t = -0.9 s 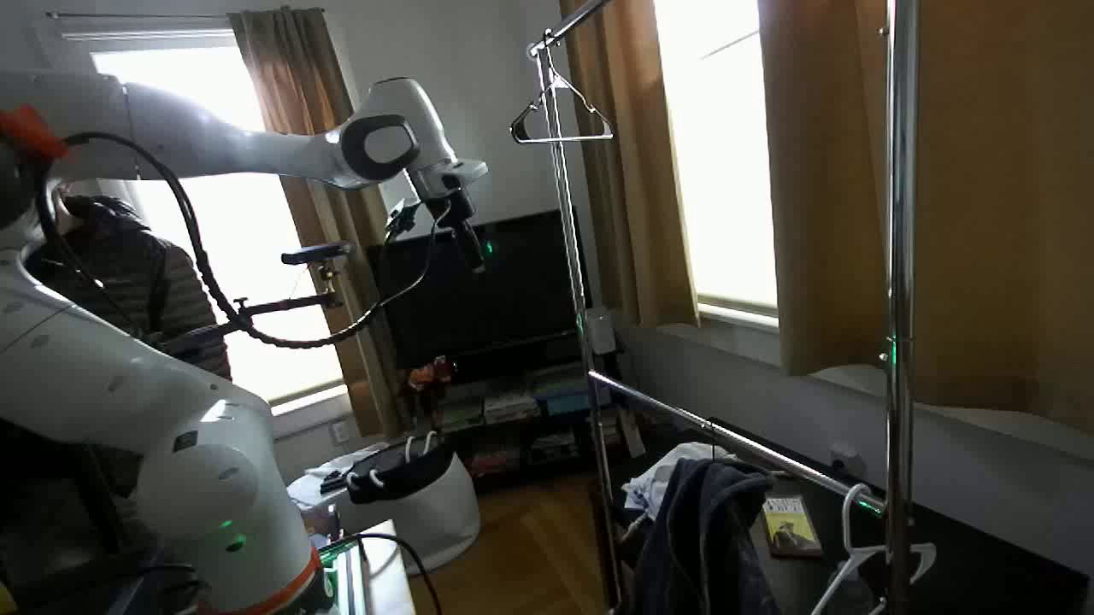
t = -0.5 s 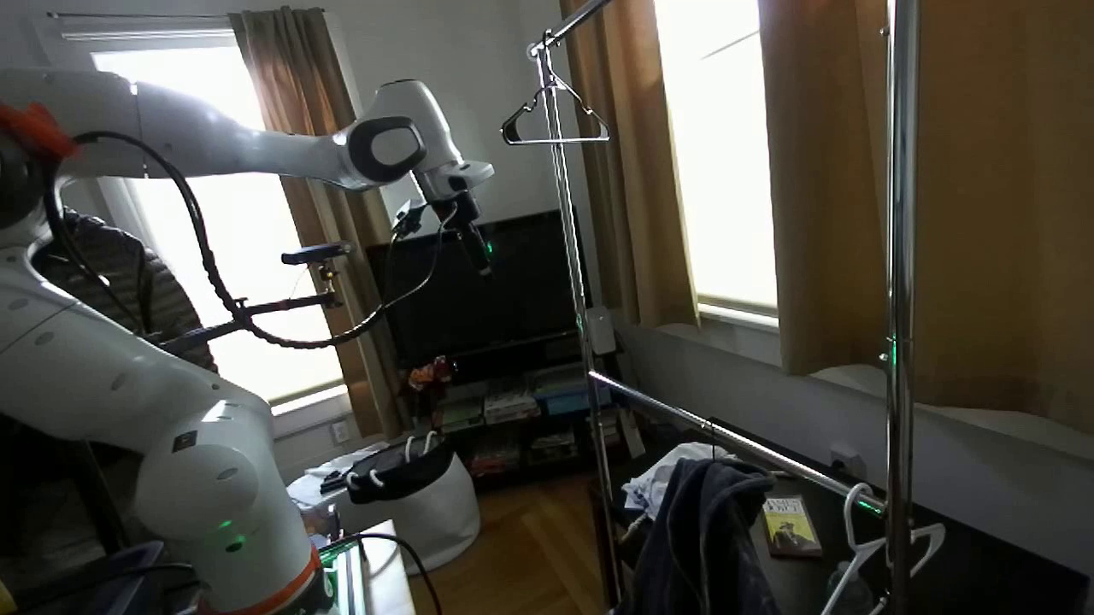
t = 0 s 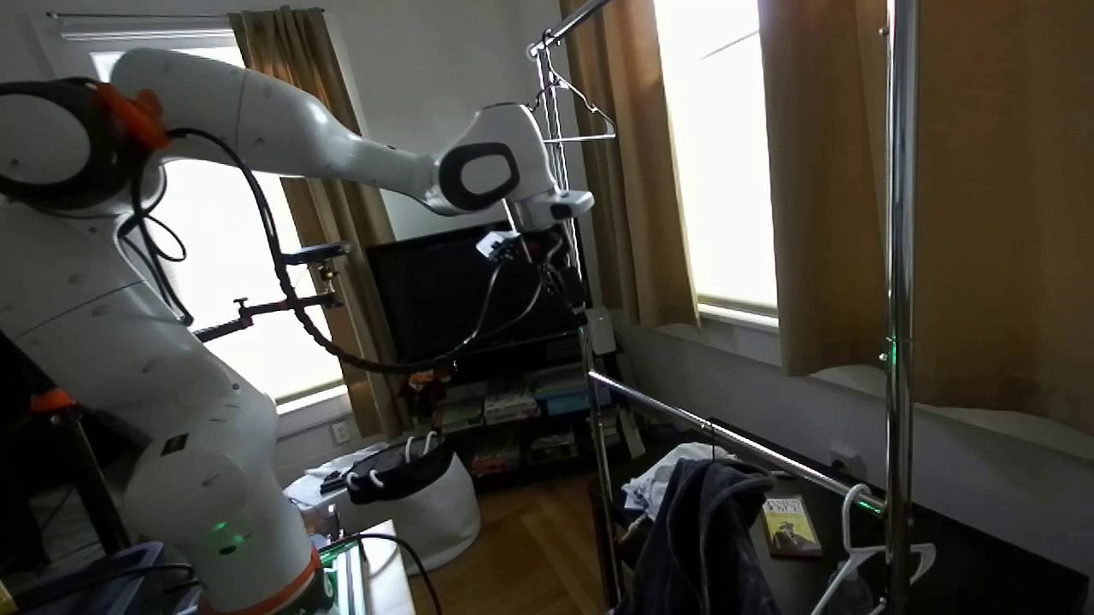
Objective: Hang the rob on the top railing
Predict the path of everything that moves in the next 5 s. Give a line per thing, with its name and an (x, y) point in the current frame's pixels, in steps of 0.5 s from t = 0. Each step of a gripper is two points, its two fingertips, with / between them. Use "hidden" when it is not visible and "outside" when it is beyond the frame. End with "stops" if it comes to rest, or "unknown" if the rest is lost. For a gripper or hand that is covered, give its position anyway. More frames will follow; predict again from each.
dark grey robe: (703, 543) (703, 543) (703, 543) (703, 543) (703, 543) (703, 543) (703, 543) (703, 543) (703, 543) (699, 543) (681, 535)
gripper: (581, 324)/(564, 311) (643, 419)/(614, 398) (658, 407)/(622, 392) (664, 433)/(620, 416) (674, 517)/(630, 484) (712, 510)/(663, 482) (775, 542)/(718, 518) (782, 552)/(726, 529) (732, 549)/(707, 538) (705, 520)/(702, 519) (663, 486)/(659, 485)

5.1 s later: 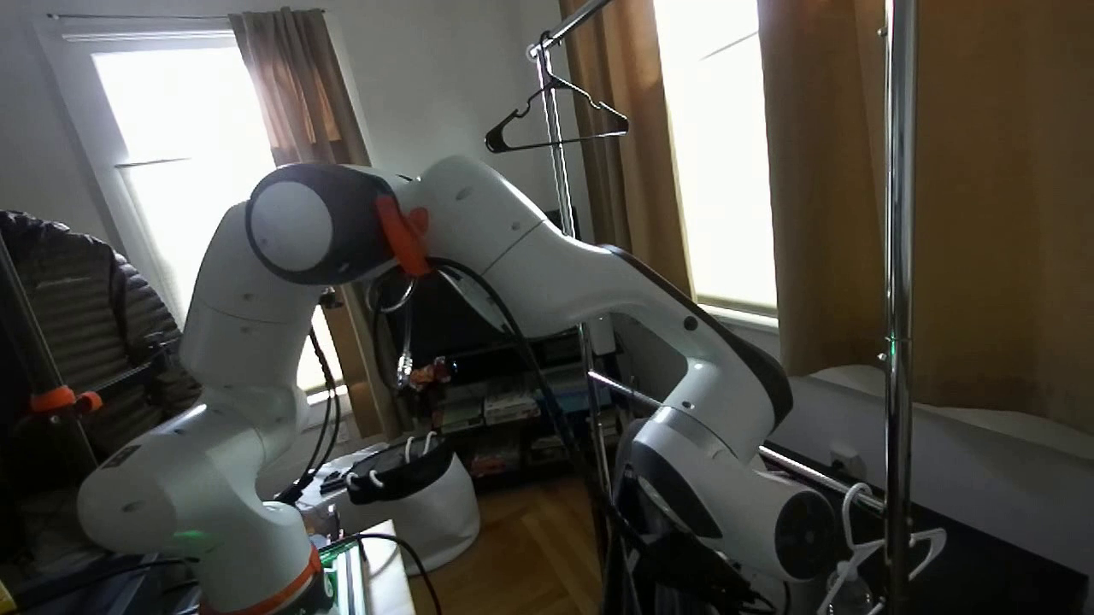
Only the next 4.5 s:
dark grey robe: (670, 530) (618, 502) (605, 477) (612, 456) (609, 389) (597, 345) (602, 347) (608, 316) (622, 302) (639, 311)
gripper: (642, 482)/(638, 481) (576, 421)/(572, 421) (560, 341)/(556, 341) (556, 312)/(552, 312) (556, 197)/(551, 197) (550, 106)/(546, 107) (564, 114)/(560, 116) (566, 39)/(563, 41) (596, 25)/(593, 28) (615, 51)/(603, 58)

